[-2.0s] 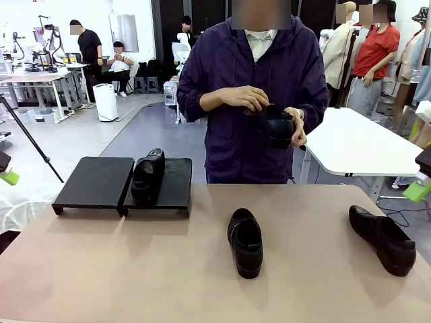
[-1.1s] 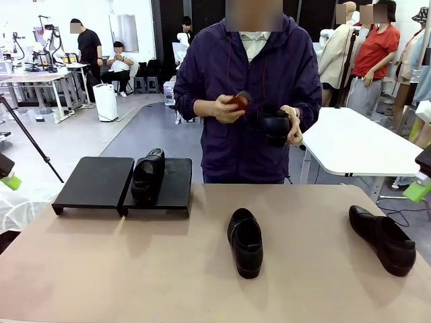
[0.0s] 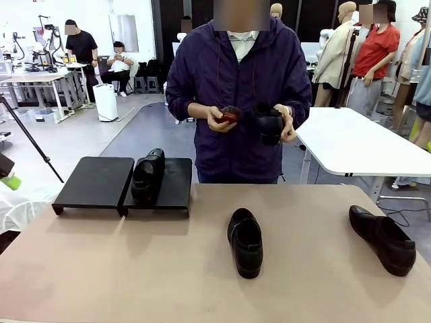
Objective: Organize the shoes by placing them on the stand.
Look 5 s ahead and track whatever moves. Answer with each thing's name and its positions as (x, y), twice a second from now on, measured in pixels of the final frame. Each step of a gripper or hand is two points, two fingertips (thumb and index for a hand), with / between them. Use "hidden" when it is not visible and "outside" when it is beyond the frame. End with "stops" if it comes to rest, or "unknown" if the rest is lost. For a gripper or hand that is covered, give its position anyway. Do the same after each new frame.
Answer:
black leather shoe: (266, 123) (277, 137) (288, 219) (286, 237) (286, 242) stops
red-brown shoe brush: (228, 115) (234, 119) (232, 124) (230, 129) (229, 130) (229, 129) (231, 127) (232, 126) (232, 127) (229, 126) (226, 124)
hand on the left: (222, 116)/(236, 124) (227, 120)/(242, 127) (224, 125)/(239, 133) (222, 130)/(237, 138) (220, 131)/(235, 140) (222, 130)/(237, 138) (223, 128)/(239, 136) (225, 128)/(240, 135) (226, 128)/(240, 135) (223, 127)/(237, 134) (219, 126)/(234, 133)
hand on the right: (274, 107)/(281, 136) (286, 120)/(293, 153) (302, 217)/(310, 243) (300, 237)/(306, 263) (301, 243)/(307, 269) (300, 219)/(302, 246) (298, 188)/(295, 216) (288, 173)/(285, 195) (266, 179)/(269, 185) (267, 182)/(271, 188) (272, 185)/(276, 193)
robot's right gripper: outside outside outside outside/(414, 219) outside/(413, 220) outside/(402, 224) outside/(407, 238) outside/(398, 244) (429, 252)/(392, 248) (421, 254)/(397, 252) (411, 255)/(407, 254)

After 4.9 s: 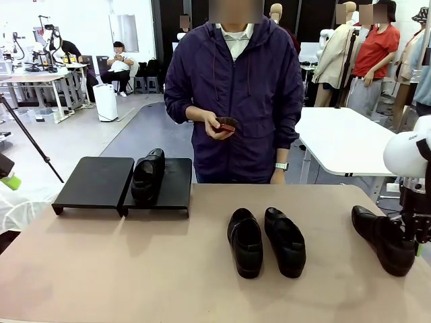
black leather shoe: (385, 240) (386, 239) (400, 207) (413, 200) (426, 192) (369, 209) (263, 223) (194, 233) (195, 236) (201, 252) (197, 258)
red-brown shoe brush: (226, 124) (226, 124) (232, 131) (241, 134) (249, 138) (252, 139) hidden hidden hidden hidden hidden
hand on the left: (219, 126)/(234, 133) (219, 126)/(234, 133) (226, 133)/(238, 139) (235, 136)/(247, 142) (244, 139)/(256, 146) (247, 140)/(258, 147) outside outside outside outside outside
hand on the right: (271, 185)/(276, 192) (272, 186)/(277, 194) (275, 186)/(279, 194) (280, 186)/(284, 194) (285, 186)/(288, 195) (287, 186)/(290, 195) outside (290, 188)/(294, 196) (290, 188)/(294, 196) outside outside
robot's right gripper: (412, 255)/(405, 254) (410, 254)/(408, 253) outside outside outside (408, 238)/(406, 238) (273, 261)/(271, 261) (211, 256)/(209, 256) (213, 260)/(211, 259) (217, 275)/(215, 275) (211, 287)/(209, 287)

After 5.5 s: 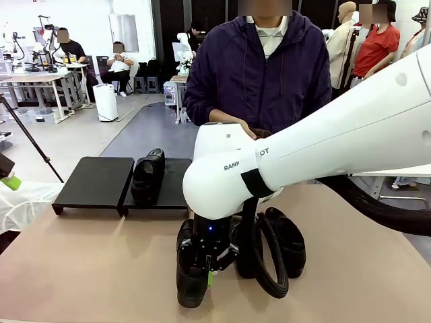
black leather shoe: (193, 263) (194, 277) stops
hand on the left: (256, 138)/(266, 145) (265, 135)/(273, 143) outside (254, 135)/(263, 143) (254, 137)/(264, 144) (254, 138)/(264, 145) (254, 138)/(265, 145) (254, 137)/(265, 144) stops
hand on the right: outside outside (298, 187)/(302, 195) outside outside outside (284, 186)/(288, 194) stops
robot's left gripper: (16, 186)/outside (16, 186)/outside (16, 186)/outside (16, 186)/outside (16, 186)/outside (16, 186)/outside (16, 186)/outside (16, 186)/outside (75, 191)/(36, 191) (181, 278)/(139, 283) (184, 278)/(142, 282)
robot's right gripper: (206, 283)/(204, 283) (212, 283)/(195, 280) (226, 273)/(189, 268) (315, 232)/(268, 225) (392, 224)/(362, 207) (388, 228)/(357, 212) stops

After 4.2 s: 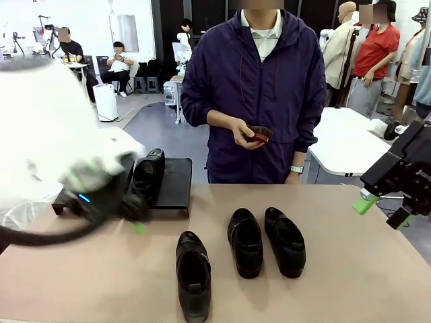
black leather shoe: (194, 277) (194, 277) (194, 277) (194, 277) (194, 277) (193, 277) (193, 276) (193, 262) (189, 238) (182, 231) (179, 216)
robot's left gripper: (137, 228)/(98, 224) (182, 279)/(141, 286) (186, 277)/(145, 283) (190, 270)/(153, 279) (192, 281)/(156, 288) (185, 283)/(166, 286) (180, 284)/(178, 284) (186, 273)/(184, 273) (168, 245)/(166, 245) (172, 252)/(171, 252) (165, 210)/(163, 210)

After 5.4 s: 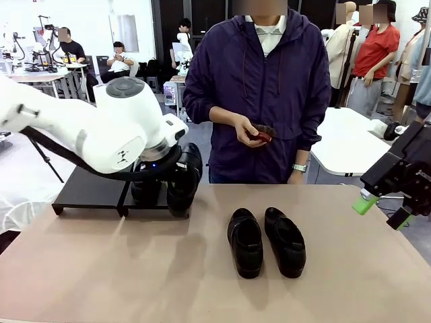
black leather shoe: (185, 180) (192, 182) (185, 175) (178, 167) (177, 172) (176, 178) stops
robot's left gripper: (173, 185)/(172, 185) (180, 186)/(179, 186) (171, 177)/(170, 177) (167, 170)/(166, 170) (169, 175)/(167, 175) (174, 173)/(162, 174) (179, 162)/(155, 165) (157, 168)/(128, 165) (85, 168)/(54, 176) (47, 183)/(15, 198) (56, 174)/(25, 189)

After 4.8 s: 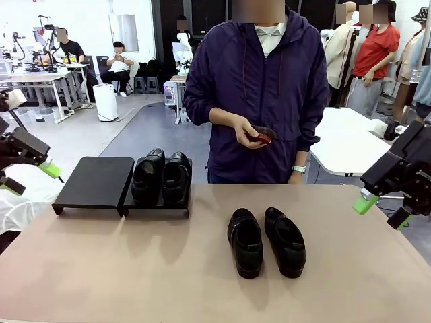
robot's right gripper: (391, 227)/(359, 211) (391, 227)/(359, 211) (391, 227)/(359, 211) (305, 213)/(267, 207) (267, 211)/(232, 209) (273, 216)/(241, 213) (280, 233)/(248, 226) (277, 242)/(245, 235) (276, 238)/(244, 233) (273, 233)/(241, 230) (271, 241)/(239, 238)

